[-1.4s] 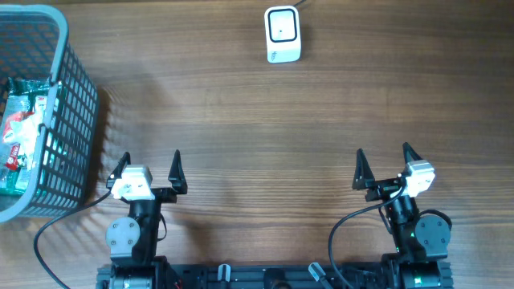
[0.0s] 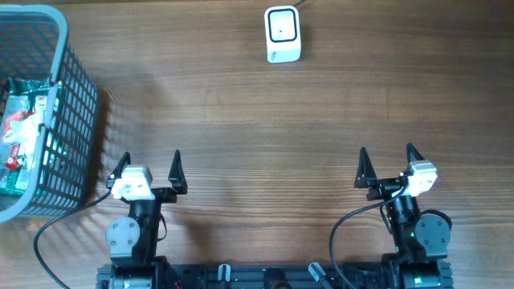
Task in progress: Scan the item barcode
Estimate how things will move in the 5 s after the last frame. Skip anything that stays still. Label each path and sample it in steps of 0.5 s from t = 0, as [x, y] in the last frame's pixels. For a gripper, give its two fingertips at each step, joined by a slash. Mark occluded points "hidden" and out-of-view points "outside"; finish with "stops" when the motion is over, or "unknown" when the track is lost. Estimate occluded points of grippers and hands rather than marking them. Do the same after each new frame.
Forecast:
robot's left gripper: [127, 153]/[170, 151] [127, 153]/[170, 151] [127, 153]/[170, 151] [127, 153]/[170, 151] [127, 153]/[170, 151] [127, 153]/[170, 151] [114, 141]/[160, 141] [53, 141]/[117, 143] [72, 89]/[130, 85] [87, 68]/[138, 58] outside/[43, 75]

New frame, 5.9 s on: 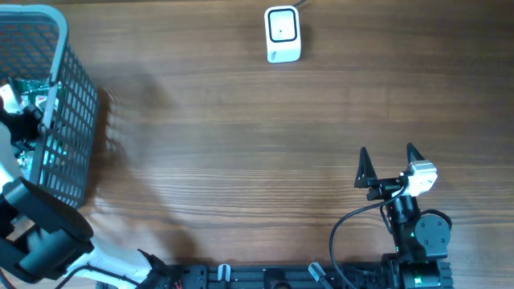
light teal wipes packet: hidden hidden [11, 108] [85, 57] [208, 85] [294, 116] [305, 122] stops
robot's left gripper: [26, 141]/[63, 121] [45, 148]/[68, 135] [6, 111]/[30, 98] [51, 39]/[76, 28] [232, 88]/[254, 87] [290, 128]/[314, 125] [294, 136]/[331, 131] [247, 61]/[292, 59] outside/[35, 26] outside/[17, 94] [2, 131]/[44, 127]

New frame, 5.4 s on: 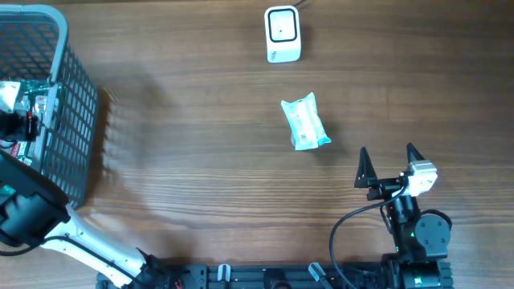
red stick sachet: [20, 141] [20, 141] [20, 141] [20, 141] hidden hidden hidden [202, 110] [218, 123] [239, 139] [239, 139]
slim green and white pack: [27, 144] [27, 144] [27, 143] [28, 142] hidden hidden [29, 76] [173, 105] [230, 125] [256, 143] [256, 143]
robot's left gripper: [2, 126]/[44, 130] [13, 129]/[52, 133] [21, 132]/[58, 136] [30, 132]/[51, 134] [34, 131]/[42, 130] outside outside [183, 81]/[193, 79] [223, 130]/[254, 127] [227, 115]/[244, 117] [225, 117]/[239, 121]

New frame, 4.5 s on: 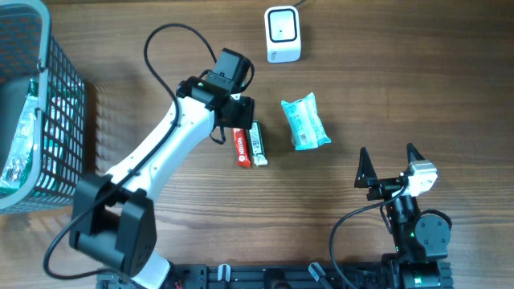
large green glove package: [32, 136] [32, 136] [32, 136] [32, 136] [32, 136] [44, 136] [106, 132] [168, 128] [217, 126] [215, 131] [213, 135]
robot's left gripper: [227, 115]/[244, 117] [225, 117]/[239, 121] [21, 6]/outside outside [32, 139]/[70, 133] [44, 139]/[67, 137] [17, 108]/[19, 107] [81, 49]/[82, 49] [211, 133]/[239, 133] [212, 133]/[248, 134] [215, 130]/[251, 131]

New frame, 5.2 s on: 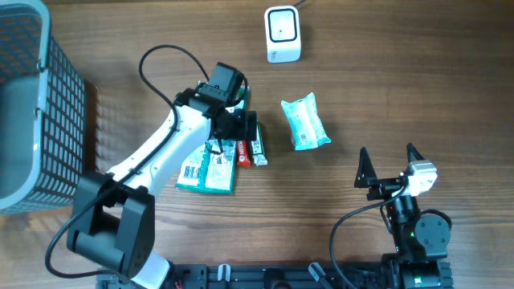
small pink-red packet: hidden hidden hidden [213, 106] [219, 136] [212, 139] [200, 133] [207, 133] [211, 139] [218, 165] [220, 171]
robot's left gripper: [215, 131]/[252, 131] [208, 109]/[236, 94] [219, 103]/[234, 89] [212, 105]/[231, 84] [228, 138]/[250, 104] [226, 146]/[250, 112] [213, 140]/[237, 107] [206, 140]/[231, 108] [220, 138]/[246, 113] [224, 121]/[243, 114] [198, 99]/[211, 102]
robot's right gripper: [362, 149]/[404, 144] [371, 148]/[418, 143] [328, 177]/[364, 146] [311, 133]/[313, 109] [229, 163]/[249, 147] [227, 146]/[247, 131] [237, 130]/[262, 120] [223, 135]/[223, 135] [225, 132]/[225, 131] [231, 127]/[243, 121] [244, 119]/[260, 115]

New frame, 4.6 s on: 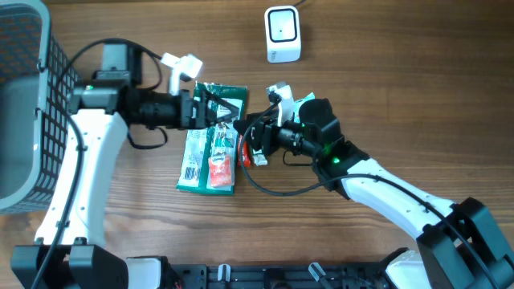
robot's left gripper: [214, 112]/[232, 110] [202, 96]/[210, 100] [269, 133]/[255, 165] [246, 212]/[214, 287] [246, 211]/[215, 287] [249, 198]/[223, 273] [250, 143]/[255, 195] [192, 109]/[234, 111] [172, 133]/[210, 127] [153, 126]/[189, 112] [148, 127]/[184, 112]
robot's right gripper: [234, 126]/[246, 120] [251, 112]/[269, 108] [310, 106]/[337, 105] [311, 109]/[341, 107] [311, 109]/[341, 107] [311, 109]/[341, 107] [311, 109]/[341, 107] [311, 109]/[341, 107] [311, 109]/[342, 107] [309, 119]/[331, 118] [312, 122]/[313, 122]

